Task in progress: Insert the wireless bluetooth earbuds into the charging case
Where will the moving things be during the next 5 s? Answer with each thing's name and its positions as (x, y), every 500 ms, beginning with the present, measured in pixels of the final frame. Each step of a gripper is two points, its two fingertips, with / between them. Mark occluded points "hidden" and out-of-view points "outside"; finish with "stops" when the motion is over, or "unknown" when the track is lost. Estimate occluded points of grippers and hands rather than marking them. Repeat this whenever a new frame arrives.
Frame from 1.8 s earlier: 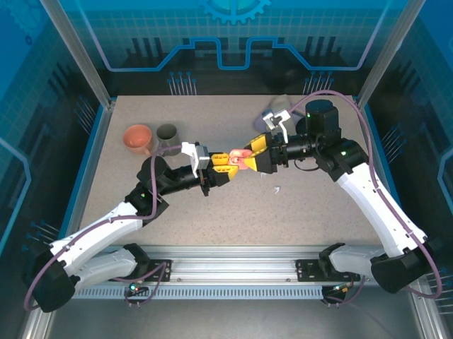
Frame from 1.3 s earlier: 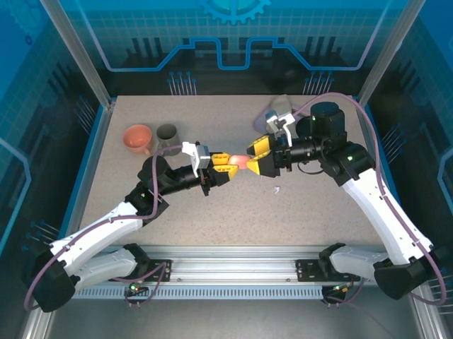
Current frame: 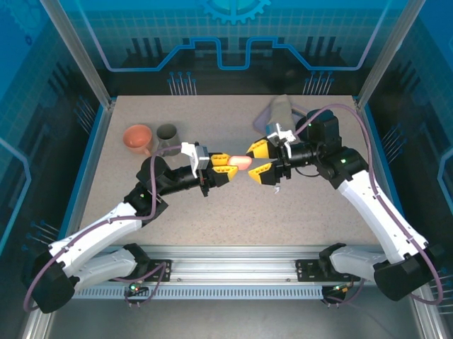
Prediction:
pink charging case: (239, 162) (240, 165) (240, 165) (243, 162) (245, 160) (237, 162) (229, 164) (229, 167) (231, 167) stops
robot's left gripper: (235, 162)/(236, 167) (236, 163)/(237, 168) (236, 164)/(237, 169) (226, 154)/(233, 171) (198, 146)/(216, 175) (190, 151)/(210, 179) (190, 154)/(209, 182) (191, 155)/(210, 183) (199, 157)/(218, 181) (194, 164)/(216, 181) (160, 167)/(185, 164)
robot's right gripper: (250, 173)/(248, 156) (245, 171)/(243, 161) (243, 169)/(242, 163) (246, 165)/(246, 160) (247, 161)/(249, 158) (238, 163)/(241, 162) (229, 164)/(232, 164) (229, 167)/(232, 168) (230, 168)/(236, 168) (233, 162)/(242, 161) (232, 149)/(243, 143)

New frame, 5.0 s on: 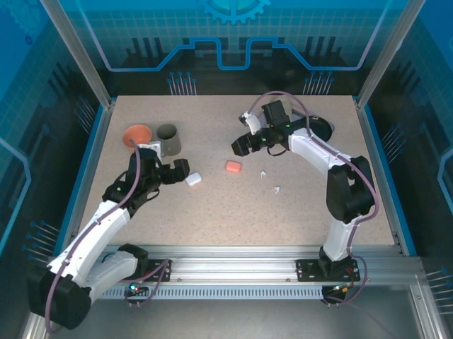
white charging case: (193, 179) (193, 179) (193, 179) (193, 179) (193, 179) (193, 179) (194, 181) (194, 183) (199, 179) (208, 172) (211, 169)
robot's left gripper: (160, 167)/(184, 164) (157, 180)/(175, 167) (156, 182)/(171, 168) (156, 185)/(171, 171) (151, 190)/(167, 175) (148, 192)/(165, 176) (148, 192)/(164, 176) (149, 192)/(165, 176) (162, 185)/(176, 171) (183, 175)/(191, 165) (201, 174)/(209, 168)
robot's right gripper: (232, 149)/(243, 142) (226, 151)/(233, 129) (205, 168)/(198, 143) (198, 183)/(190, 164) (197, 188)/(190, 170) (199, 189)/(192, 174) (199, 189)/(193, 178) (198, 188)/(194, 179) (205, 184)/(202, 175) (213, 177)/(212, 166) (212, 173)/(211, 161)

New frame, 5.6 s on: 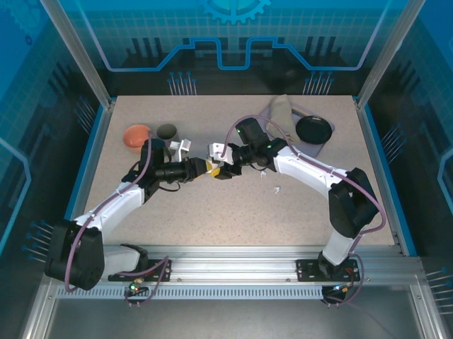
white charging case: (212, 168) (212, 167) (212, 165) (220, 169) (225, 172) stops
robot's left gripper: (208, 170)/(211, 168) (209, 169)/(211, 167) (211, 167)/(213, 167) (219, 169)/(221, 173) (222, 170)/(224, 176) (225, 174)/(226, 180) (225, 175)/(226, 181) (224, 174)/(226, 180) (224, 173)/(225, 179) (224, 175)/(226, 180) (220, 175)/(222, 181)
robot's right gripper: (212, 173)/(211, 161) (212, 175)/(211, 160) (220, 172)/(221, 148) (242, 172)/(251, 141) (251, 182)/(262, 149) (235, 185)/(239, 158) (231, 182)/(234, 158) (231, 178)/(234, 157) (232, 174)/(235, 153) (239, 166)/(246, 144) (274, 154)/(294, 138)

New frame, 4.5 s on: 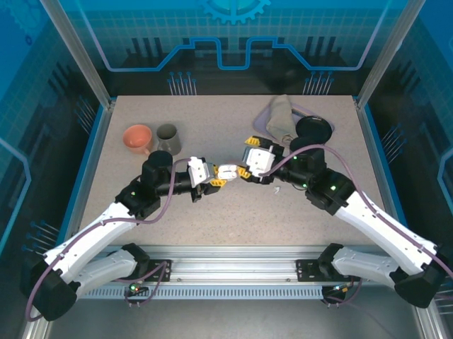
white earbud: hidden (263, 174) (263, 174) (263, 174) (263, 174) hidden hidden hidden hidden (261, 174) (269, 162)
robot's right gripper: (240, 166)/(247, 144) (274, 154)/(294, 139) (269, 168)/(282, 165) (256, 171)/(268, 168) (255, 173)/(265, 170) (257, 177)/(264, 175) (258, 177)/(264, 176) (259, 178)/(264, 176) (258, 177)/(262, 176) (262, 175)/(265, 174) (272, 163)/(276, 160)

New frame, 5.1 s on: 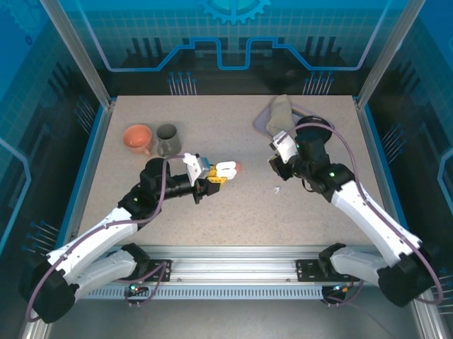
white earbud: (270, 159) (259, 162) (244, 166) (234, 165) (229, 166) (229, 166) (229, 167) hidden hidden (229, 169) (224, 168)
robot's right gripper: (272, 160)/(276, 157) (260, 164)/(264, 159) (249, 165)/(251, 160) (237, 168)/(238, 162) (231, 169)/(231, 164) (231, 171)/(232, 164) (231, 173)/(232, 166) (231, 173)/(232, 164) (233, 174)/(234, 163) (252, 158)/(258, 144) (279, 155)/(291, 147)

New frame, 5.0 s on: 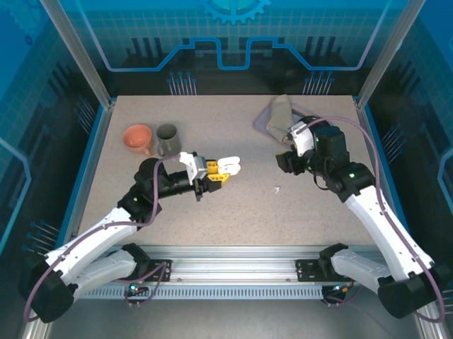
white earbud: (277, 189) (277, 189) (277, 189) (277, 189) (277, 189) (277, 189) (275, 190) hidden (283, 152) (262, 157) (242, 158)
robot's right gripper: (279, 155)/(291, 148) (275, 186)/(286, 184) (274, 186)/(283, 185) (273, 188)/(281, 187) (273, 189)/(280, 187) (274, 189)/(279, 188) (274, 188)/(278, 187) (280, 173)/(284, 172) (286, 153)/(290, 149) (264, 156)/(267, 150) (245, 162)/(247, 155)

